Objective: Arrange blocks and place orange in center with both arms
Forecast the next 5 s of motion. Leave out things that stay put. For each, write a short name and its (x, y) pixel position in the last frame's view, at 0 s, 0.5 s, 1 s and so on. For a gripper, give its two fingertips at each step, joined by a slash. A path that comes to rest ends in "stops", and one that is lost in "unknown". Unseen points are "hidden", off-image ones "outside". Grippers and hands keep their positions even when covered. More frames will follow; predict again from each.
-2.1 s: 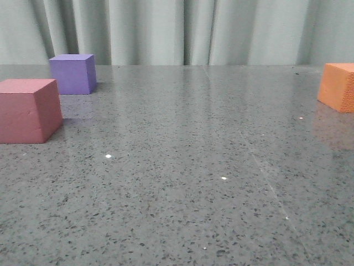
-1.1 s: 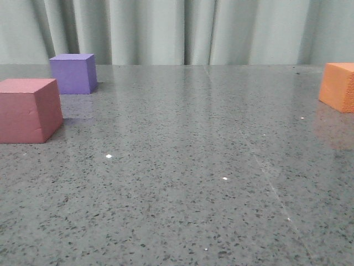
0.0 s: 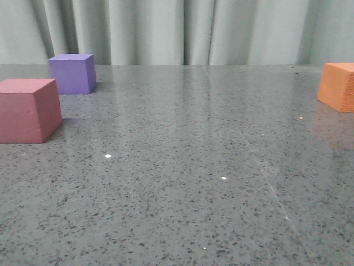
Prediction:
orange foam block: (341, 87) (341, 87) (341, 87) (341, 87) (341, 87) (341, 87) (341, 87) (283, 87) (226, 87) (169, 88) (166, 89)
robot's right gripper: outside outside outside (339, 58)/outside (339, 67)/outside (332, 88)/outside (333, 92)/outside (268, 53)/(298, 57) (179, 53)/(210, 56) (155, 89)/(186, 91) (151, 93)/(188, 96)

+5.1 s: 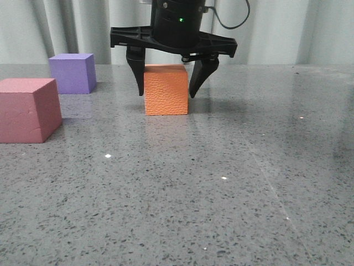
robot's right gripper: (152, 95)/(189, 98) (140, 36)/(178, 41) outside outside outside outside outside outside outside outside outside

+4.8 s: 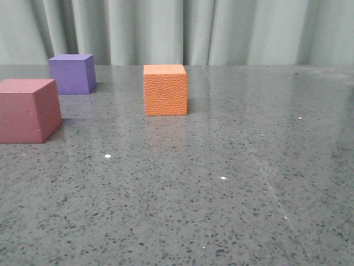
robot's left gripper: outside outside outside outside outside outside outside outside outside (131, 27)/(180, 23) (141, 29)/(188, 24)

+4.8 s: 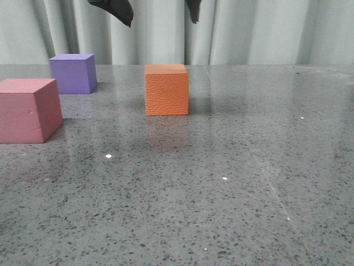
orange foam block: (166, 90) (166, 90) (166, 90) (125, 66) (84, 43) (51, 30) (48, 56) (51, 68) (53, 81) (51, 87) (51, 87)
robot's left gripper: (138, 20)/(186, 15) (144, 55)/(190, 51) (146, 82)/(186, 80) (149, 57)/(174, 55) outside (38, 23)/(65, 24) (36, 48)/(62, 47) (44, 70)/(69, 69) (41, 71)/(69, 71) (36, 72)/(71, 72) (27, 45)/(64, 44)

